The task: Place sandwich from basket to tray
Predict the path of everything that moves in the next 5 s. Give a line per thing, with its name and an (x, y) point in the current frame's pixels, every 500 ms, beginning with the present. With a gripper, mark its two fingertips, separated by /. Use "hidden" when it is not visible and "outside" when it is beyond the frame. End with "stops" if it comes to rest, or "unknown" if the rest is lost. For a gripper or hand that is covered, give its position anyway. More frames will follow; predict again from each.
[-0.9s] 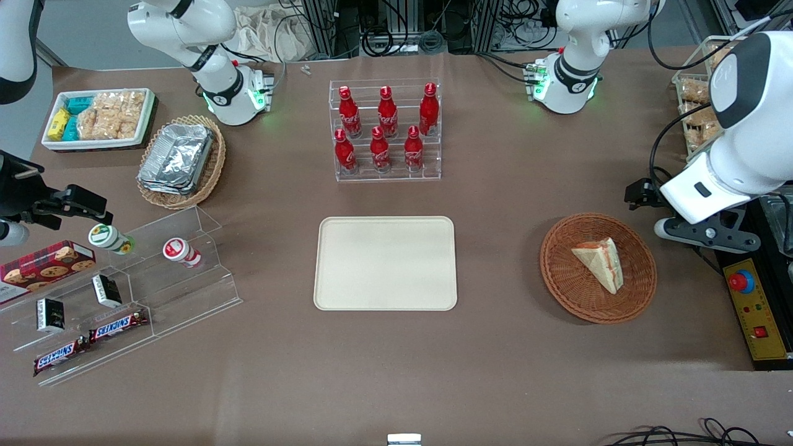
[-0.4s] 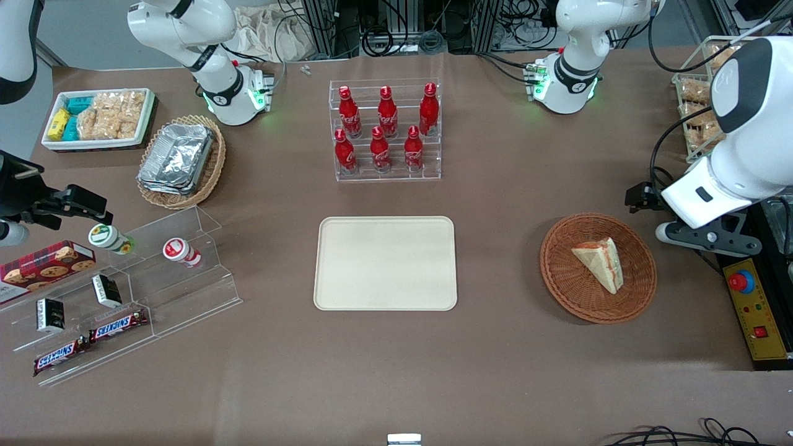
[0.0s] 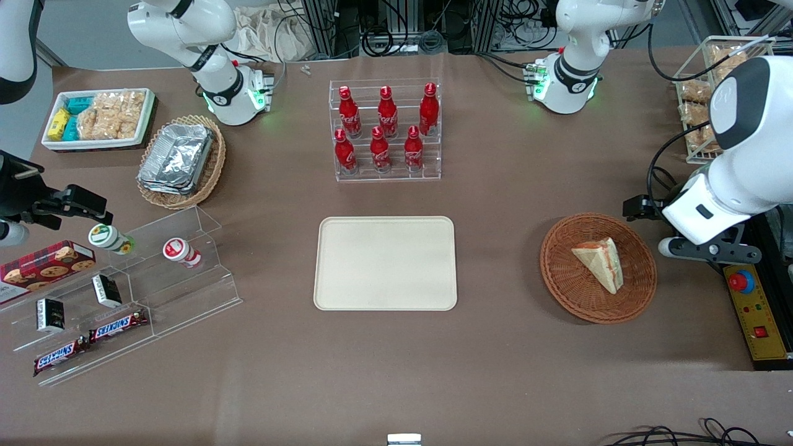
triangular sandwich: (600, 264) (600, 264) (600, 264) (600, 264) (600, 264) (600, 264) (600, 264) (600, 265) (617, 255) (638, 243) (599, 232)
gripper: (628, 223)/(675, 228) (621, 232)/(665, 229) (617, 242)/(657, 237) (603, 257)/(637, 245) (593, 257)/(624, 245) (594, 260)/(624, 246) (589, 265)/(612, 253) (594, 262)/(603, 257) (608, 259)/(614, 256) (635, 238)/(642, 235) (618, 216)/(626, 215)

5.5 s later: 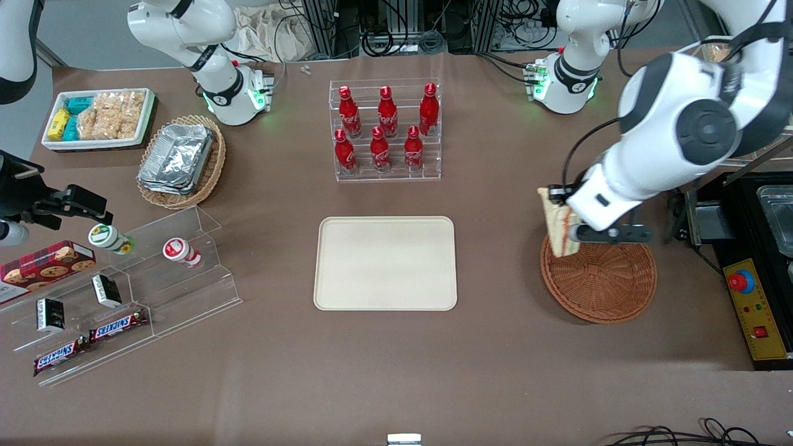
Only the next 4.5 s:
triangular sandwich: (560, 222) (514, 235) (468, 249) (445, 256) (442, 258) stops
gripper: (558, 209)/(566, 209) (484, 223)/(491, 223) (449, 234)/(455, 234) (438, 247)/(444, 247) (431, 253)/(449, 255) (425, 258)/(459, 260) (460, 254)/(499, 248) (514, 249)/(554, 239) (576, 233)/(620, 225) (615, 229)/(660, 226)

